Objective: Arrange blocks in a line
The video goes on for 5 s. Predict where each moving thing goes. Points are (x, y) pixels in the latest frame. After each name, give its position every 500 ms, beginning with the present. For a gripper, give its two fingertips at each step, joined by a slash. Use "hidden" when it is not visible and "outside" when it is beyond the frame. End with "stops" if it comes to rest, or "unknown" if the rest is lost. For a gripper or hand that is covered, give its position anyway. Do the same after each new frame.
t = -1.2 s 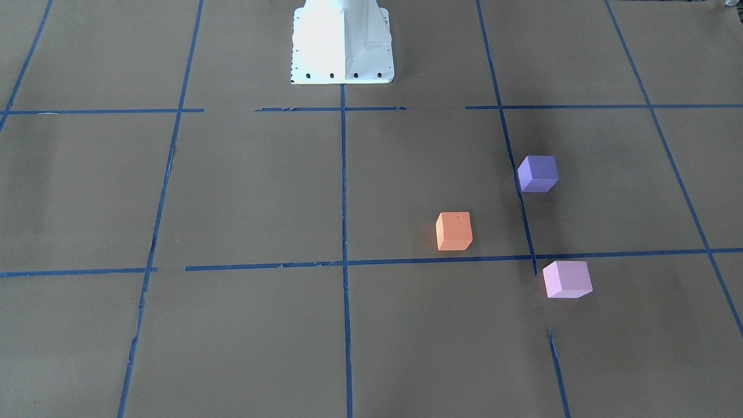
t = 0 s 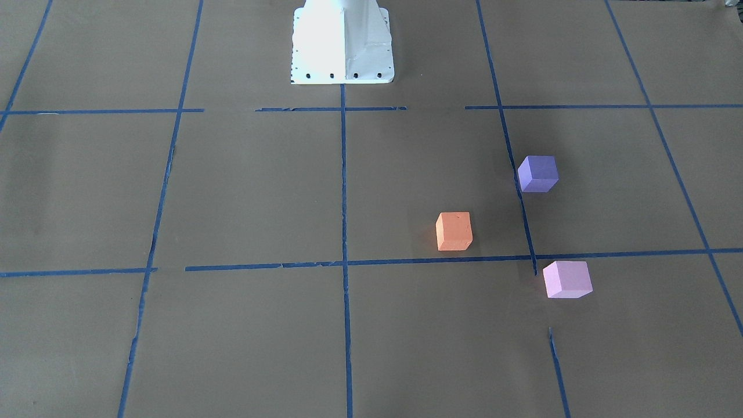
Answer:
orange block: (454, 231) (454, 231) (454, 231) (454, 231) (454, 231) (454, 231) (505, 225) (552, 223) (558, 225) (550, 228) (549, 229)
robot's left gripper: outside (676, 209)/(631, 202) (543, 233)/(498, 229) (492, 243)/(450, 242) (474, 235)/(433, 235) (472, 235)/(434, 236) (503, 230)/(481, 230) (573, 226)/(550, 226) (566, 231)/(544, 232) (573, 229)/(537, 230) (626, 224)/(583, 221)

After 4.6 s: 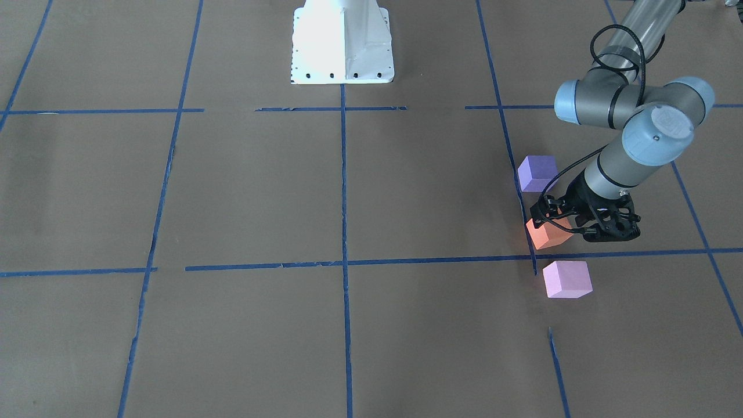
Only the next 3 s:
robot's left gripper: (574, 227)/(536, 228) (644, 225)/(600, 221) outside outside outside stops

